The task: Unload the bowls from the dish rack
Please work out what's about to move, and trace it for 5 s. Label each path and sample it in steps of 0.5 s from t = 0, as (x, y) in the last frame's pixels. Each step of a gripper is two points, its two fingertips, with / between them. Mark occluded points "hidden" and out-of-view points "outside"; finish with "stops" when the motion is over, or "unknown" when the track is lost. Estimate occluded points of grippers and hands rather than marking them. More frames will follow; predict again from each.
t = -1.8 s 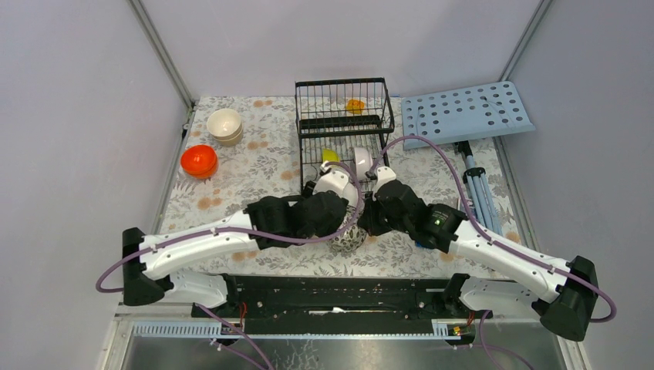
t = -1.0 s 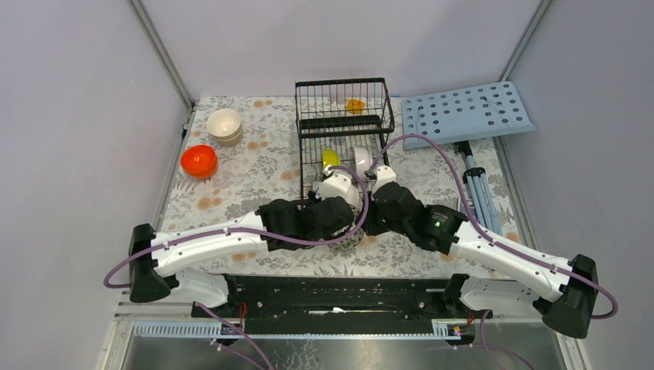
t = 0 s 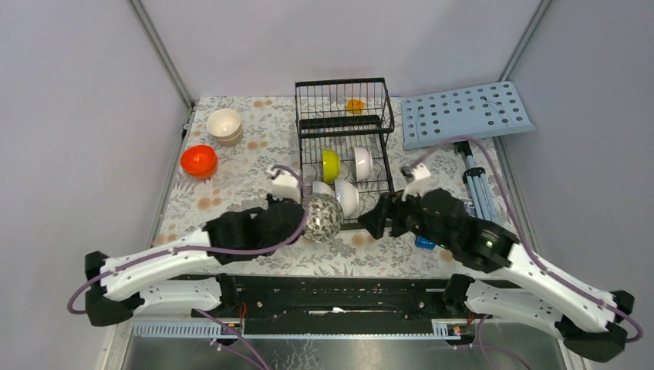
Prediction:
patterned speckled bowl: (321, 218) (267, 190) (256, 174) (263, 154) (267, 140) stops
robot's left gripper: (301, 210)/(301, 210) (247, 195)/(247, 195) (243, 189)/(243, 189) (256, 159)/(256, 159) (261, 154)/(261, 154) (261, 152)/(261, 152) (260, 156)/(263, 146) (249, 159)/(258, 133) (249, 184)/(269, 170) (258, 198)/(278, 187) (258, 198)/(279, 188)
robot's right gripper: (358, 218)/(379, 210) (378, 238)/(397, 229) (367, 250)/(384, 242) (367, 250)/(385, 244) (371, 243)/(389, 240) (372, 242)/(391, 239) (376, 243)/(396, 241) (378, 239)/(402, 237) (366, 218)/(394, 211) (335, 208)/(364, 199) (336, 200)/(363, 192)

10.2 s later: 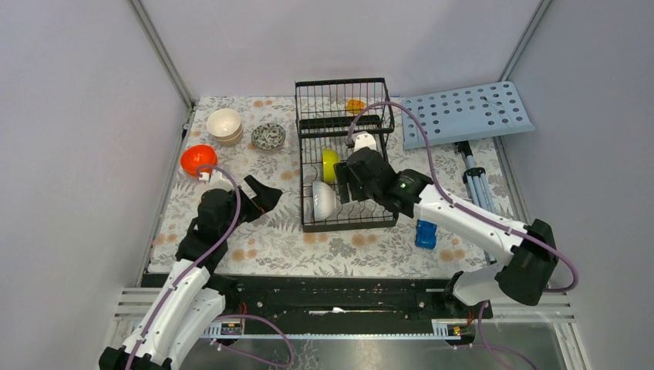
white bowl: (348, 185) (347, 197) (337, 200) (339, 204) (342, 208) (342, 209) (341, 211) (341, 211) (340, 211) (339, 210) (337, 206)
robot's left gripper: (260, 201)/(280, 191) (263, 197)/(283, 187) (273, 189)/(291, 186) (292, 193)/(310, 199) (306, 189)/(330, 199) (309, 192)/(329, 201) (322, 199)/(329, 203) (327, 201)/(327, 201) (328, 201)/(328, 201) (324, 202)/(324, 202) (322, 196)/(322, 196)
robot's right gripper: (341, 190)/(365, 183) (345, 202)/(365, 198) (343, 205)/(352, 205) (348, 209)/(348, 208) (350, 213)/(348, 213) (351, 216)/(348, 215) (350, 216)/(348, 215) (351, 217)/(349, 216) (350, 217)/(353, 213) (348, 217)/(355, 212) (358, 220)/(373, 209)

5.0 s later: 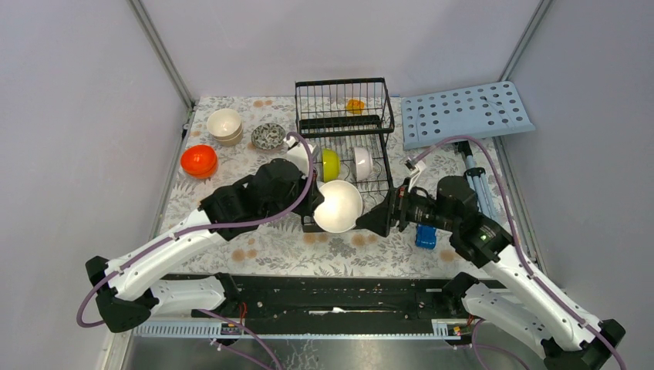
white bowl: (337, 206) (330, 202) (315, 209) (314, 210) (313, 210) (313, 211) (312, 212) (312, 212) (313, 217) (334, 206) (404, 182)
robot's left gripper: (322, 197)/(322, 197) (313, 196)/(313, 196) (298, 208)/(298, 208) (294, 212)/(295, 212) (292, 213)/(292, 213) (293, 214)/(293, 214) (292, 215)/(292, 215) (291, 215)/(295, 215) (287, 213)/(311, 207) (280, 211)/(306, 204) (259, 211)/(285, 202)
robot's right gripper: (357, 220)/(371, 210) (373, 191)/(399, 181) (334, 204)/(353, 193) (328, 203)/(343, 195) (330, 202)/(340, 196) (328, 204)/(335, 201) (329, 204)/(332, 203) (330, 204)/(333, 203) (331, 205)/(333, 204) (349, 198)/(351, 197) (437, 181)/(439, 181)

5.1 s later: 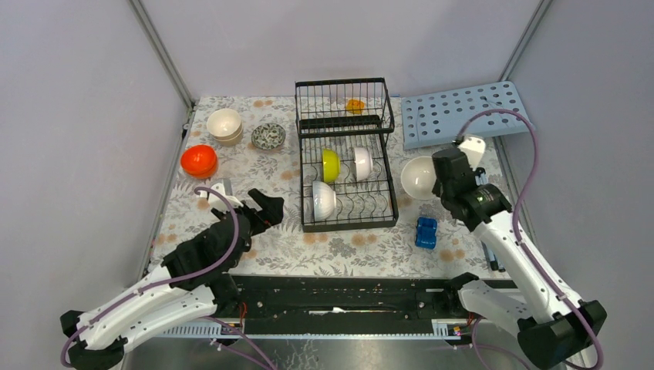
white bowl: (421, 177) (437, 178) (440, 177) (437, 172) stops
robot's left gripper: (256, 208)/(281, 198) (252, 210)/(276, 197) (249, 214)/(272, 199) (250, 216)/(274, 202) (252, 218)/(277, 205) (255, 217)/(281, 206) (260, 216)/(287, 208) (282, 203)/(309, 202) (296, 196)/(321, 194) (285, 201)/(307, 195) (276, 209)/(297, 202)
robot's right gripper: (446, 182)/(448, 183) (453, 189)/(454, 190) (452, 191)/(453, 192) (448, 187)/(449, 188) (444, 182)/(447, 187) (435, 164)/(451, 188) (424, 145)/(444, 164) (379, 209)/(393, 210) (351, 235)/(368, 230) (317, 207)/(343, 199) (315, 211)/(343, 202)

